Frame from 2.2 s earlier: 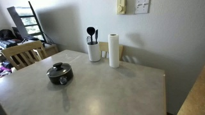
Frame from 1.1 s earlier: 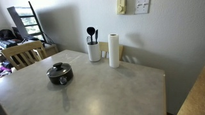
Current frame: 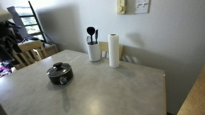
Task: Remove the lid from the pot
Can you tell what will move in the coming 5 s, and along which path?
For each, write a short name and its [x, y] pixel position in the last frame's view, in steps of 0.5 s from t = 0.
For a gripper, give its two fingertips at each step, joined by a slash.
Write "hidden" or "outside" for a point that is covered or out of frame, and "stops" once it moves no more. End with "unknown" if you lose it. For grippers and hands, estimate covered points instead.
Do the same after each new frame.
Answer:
gripper: [17, 63]/[19, 53] [21, 63]/[23, 53] [29, 62]/[29, 53] [47, 57]/[44, 51] [57, 64]/[54, 59] [58, 64]/[55, 59] [53, 68]/[53, 62] [60, 68]/[59, 63] [60, 68]/[60, 62] [61, 68]/[61, 64] [62, 67]/[62, 65]

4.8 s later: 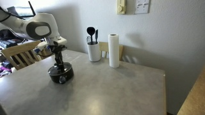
glass lid with black knob: [60, 68] [58, 68] [53, 64] [53, 64] [61, 66] [70, 68] [82, 73] [92, 81] [94, 88] [96, 89] [97, 90]
gripper: [62, 67]/[62, 65] [60, 67]/[60, 65] [57, 62]/[55, 60] [57, 60]/[53, 59] [59, 61]/[54, 60] [69, 61]/[63, 61] [87, 66]/[79, 67] [97, 74]/[89, 75] [99, 82]/[92, 82] [103, 83]/[97, 83] [100, 85]/[94, 85]

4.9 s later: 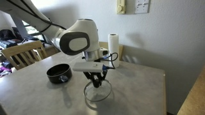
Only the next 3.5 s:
glass lid with black knob: [98, 89] [96, 90] [94, 91] [91, 91] [94, 89] stops
gripper: [101, 85]/[95, 85] [99, 86]/[93, 86] [97, 87]/[91, 86] [95, 87]/[90, 85] [97, 86]/[92, 84] [98, 87]/[93, 85] [102, 87]/[92, 84] [103, 83]/[90, 80]

